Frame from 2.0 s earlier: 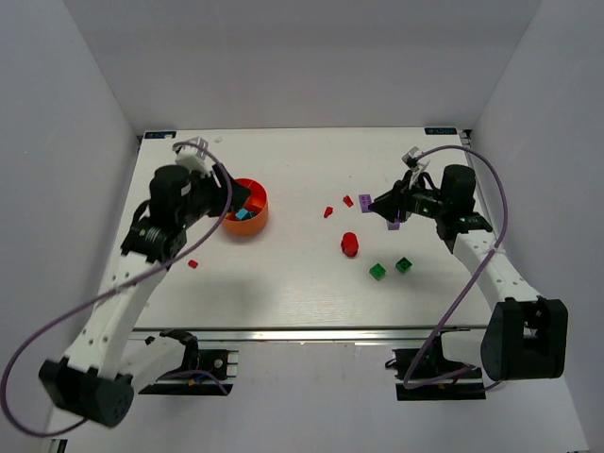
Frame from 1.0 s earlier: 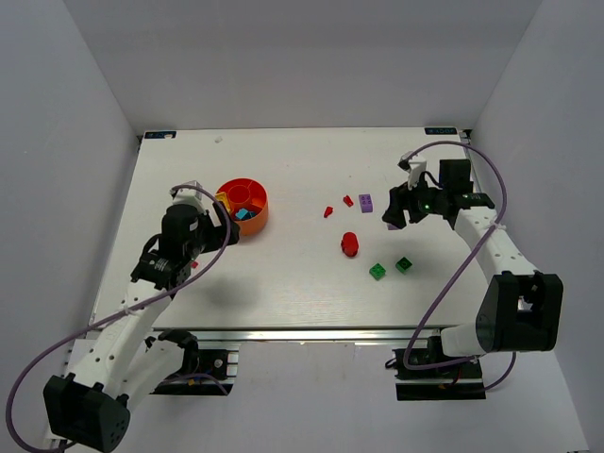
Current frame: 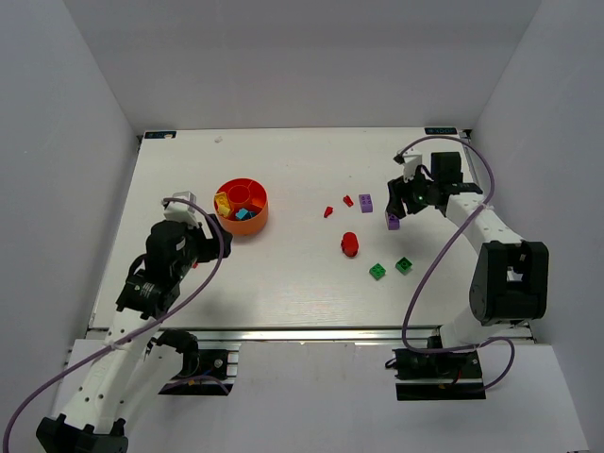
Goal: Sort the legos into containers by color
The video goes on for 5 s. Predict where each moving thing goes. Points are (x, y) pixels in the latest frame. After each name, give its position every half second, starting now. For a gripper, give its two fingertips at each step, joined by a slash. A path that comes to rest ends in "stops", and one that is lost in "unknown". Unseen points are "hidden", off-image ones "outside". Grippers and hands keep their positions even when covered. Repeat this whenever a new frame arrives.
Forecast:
robot's left gripper: (201, 236)/(230, 234) (203, 238)/(232, 236) (220, 239)/(227, 239) (214, 239)/(240, 242) (213, 247)/(232, 244) (204, 260)/(227, 250) (190, 267)/(209, 253) (187, 270)/(202, 256) (188, 267)/(198, 256) (190, 264)/(197, 258) (193, 262)/(196, 259)
robot's right gripper: (387, 209)/(403, 200) (387, 214)/(400, 204) (373, 217)/(377, 212) (382, 215)/(401, 204) (371, 239)/(379, 224) (367, 237)/(373, 224) (355, 229)/(361, 222) (358, 232)/(365, 225) (363, 229)/(370, 222) (366, 228)/(373, 222) (368, 227)/(375, 221)

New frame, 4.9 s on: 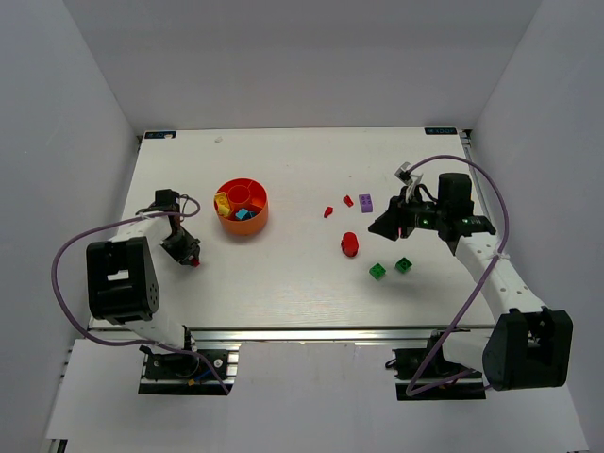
small red lego brick: (194, 262) (206, 218) (218, 176) (229, 175) hidden hidden hidden hidden hidden hidden hidden
small red lego brick: (347, 201) (347, 201) (347, 201) (347, 201) (347, 201) (347, 201) (347, 201) (347, 201) (347, 201) (347, 201) (332, 194)
robot's left gripper: (192, 263)/(196, 259) (200, 215)/(204, 212) (216, 172)/(220, 170) (229, 170)/(233, 169) (229, 179)/(233, 177) (229, 184)/(238, 180) (225, 164)/(228, 163) (232, 209)/(250, 215) (232, 221)/(251, 232) stops
robot's right gripper: (368, 227)/(375, 221) (369, 225)/(375, 219) (369, 226)/(375, 221) (370, 226)/(376, 221) (370, 226)/(376, 221) (370, 226)/(377, 220) (370, 227)/(378, 220) (356, 225)/(368, 213) (344, 206)/(357, 195) (342, 201)/(352, 194) (343, 202)/(350, 197)

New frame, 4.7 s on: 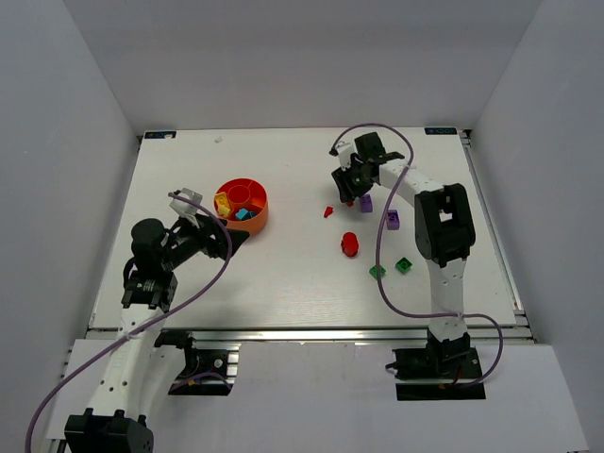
small red lego brick: (347, 201) (317, 187) (287, 174) (260, 162) hidden hidden hidden hidden hidden hidden hidden
robot's left gripper: (227, 221)/(248, 232) (227, 222)/(248, 232) (227, 221)/(248, 232) (218, 214)/(241, 227) (215, 213)/(239, 225) (215, 213)/(239, 225) (215, 213)/(239, 225) (219, 214)/(241, 225) (257, 218)/(267, 222) (318, 206)/(335, 211) (320, 203)/(337, 209)
robot's right gripper: (342, 201)/(351, 194) (345, 201)/(349, 198) (327, 180)/(329, 177) (255, 164)/(256, 160) (241, 172)/(243, 168) (236, 177)/(237, 173) (236, 181)/(238, 177) (237, 181)/(240, 175) (320, 154)/(329, 146) (380, 197)/(382, 195) (394, 204)/(396, 202)

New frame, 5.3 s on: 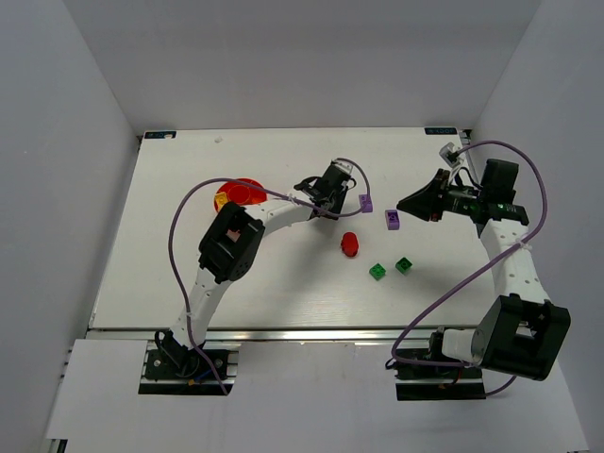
robot's left gripper: (323, 208)/(333, 212) (326, 208)/(330, 209) (271, 156)/(277, 157) (226, 177)/(231, 178) (232, 175)/(236, 176) (230, 176)/(237, 176) (229, 176)/(238, 177) (240, 173)/(254, 177) (248, 210)/(261, 217) (253, 211)/(266, 218) (274, 220)/(284, 220)
robot's right gripper: (397, 204)/(398, 202) (397, 209)/(398, 207) (391, 210)/(392, 209) (384, 214)/(385, 212) (384, 215)/(385, 213) (383, 215)/(384, 213) (381, 218)/(384, 214) (353, 244)/(365, 229) (342, 245)/(363, 233) (341, 246)/(359, 236) (338, 249)/(349, 240)

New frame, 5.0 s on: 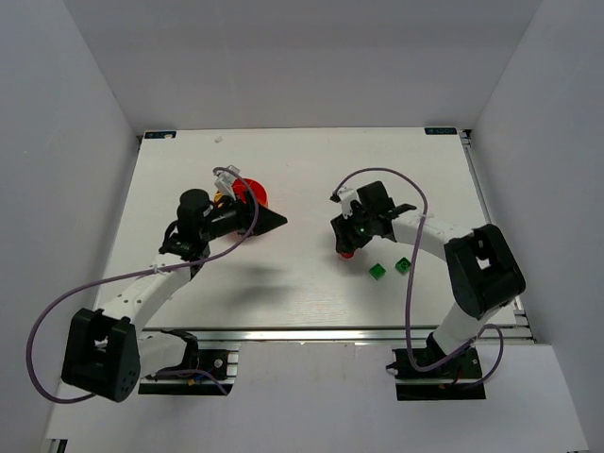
large rounded red lego: (346, 246) (331, 246) (329, 249) (330, 244) (330, 235) (265, 182) hidden hidden (237, 177) (237, 182) hidden
robot's left gripper: (276, 220)/(286, 219) (306, 237)/(320, 233) (321, 242)/(335, 239) (326, 247)/(335, 246) (320, 233)/(329, 233) (254, 176)/(265, 180) (226, 160)/(236, 167) (225, 164)/(233, 172) (231, 168)/(239, 176) (231, 175)/(238, 183) (222, 172)/(239, 187)
robot's right gripper: (337, 249)/(347, 240) (329, 258)/(329, 240) (327, 262)/(328, 244) (327, 255)/(328, 237) (327, 261)/(332, 232) (334, 257)/(341, 228) (337, 254)/(344, 226) (340, 252)/(347, 224) stops

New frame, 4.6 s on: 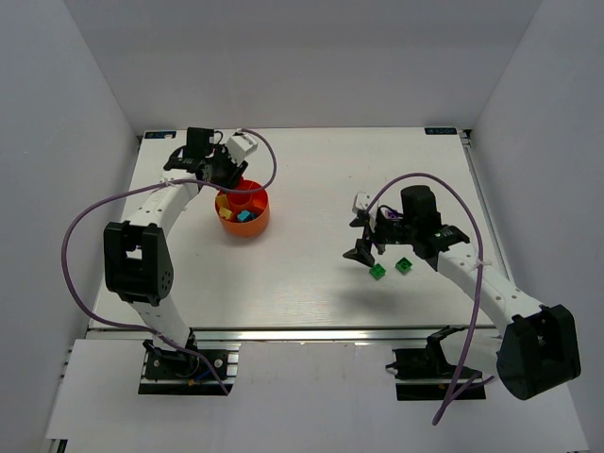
green lego brick: (403, 265) (403, 265) (403, 265) (403, 265) (403, 265) (403, 265) (403, 265) (403, 265) (351, 228) (292, 186) (265, 179)
robot's left gripper: (230, 176)/(238, 184) (219, 170)/(237, 184) (224, 149)/(233, 151) (247, 218)/(264, 226) (248, 217)/(258, 224) (246, 216)/(260, 226) (248, 217)/(262, 228) (249, 218)/(263, 228) (251, 220)/(264, 233) (227, 219)/(248, 233) (217, 219)/(240, 230)
robot's right gripper: (342, 254)/(349, 225) (343, 253)/(350, 225) (353, 228)/(371, 210) (363, 226)/(380, 208) (374, 251)/(384, 240) (397, 257)/(413, 244) (396, 268)/(409, 256) (399, 269)/(405, 263) (368, 218)/(373, 209) (289, 192)/(290, 183) (261, 189)/(262, 180)

